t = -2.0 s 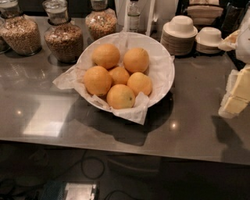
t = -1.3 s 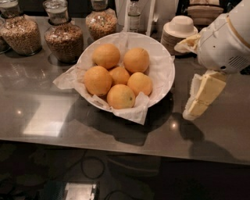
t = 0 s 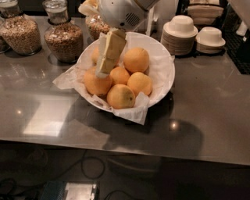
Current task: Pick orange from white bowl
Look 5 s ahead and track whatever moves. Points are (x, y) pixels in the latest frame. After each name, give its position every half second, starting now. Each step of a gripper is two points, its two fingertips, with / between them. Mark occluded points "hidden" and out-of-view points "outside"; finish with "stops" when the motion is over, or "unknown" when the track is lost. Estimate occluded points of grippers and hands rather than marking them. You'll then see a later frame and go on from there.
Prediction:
robot gripper: (101, 75)/(80, 10) (103, 75)/(82, 17) (105, 75)/(84, 25) (107, 75)/(85, 30) (103, 73)/(84, 36) (104, 74)/(85, 35) (105, 73)/(87, 33) (113, 68)/(96, 28) (116, 68)/(102, 29) (113, 71)/(104, 38) (113, 71)/(107, 42)

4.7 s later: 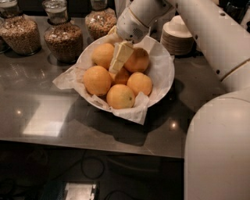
robot gripper: (112, 72)/(104, 41) (114, 69)/(108, 42) (114, 63)/(107, 34) (114, 58)/(106, 30) (113, 54)/(109, 39) (114, 63)/(108, 42) (111, 66)/(105, 43) (108, 65)/(102, 43) (105, 67)/(101, 44) (104, 70)/(102, 45) (105, 70)/(103, 45)

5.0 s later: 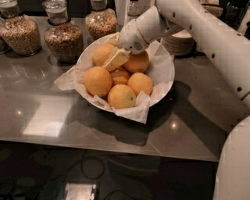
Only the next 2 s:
orange: (105, 56) (110, 49) (112, 39) (105, 37) (87, 44)
robot gripper: (105, 70)/(103, 45) (108, 62)/(108, 36) (110, 55)/(107, 23) (105, 58)/(99, 16) (86, 73)/(78, 16)

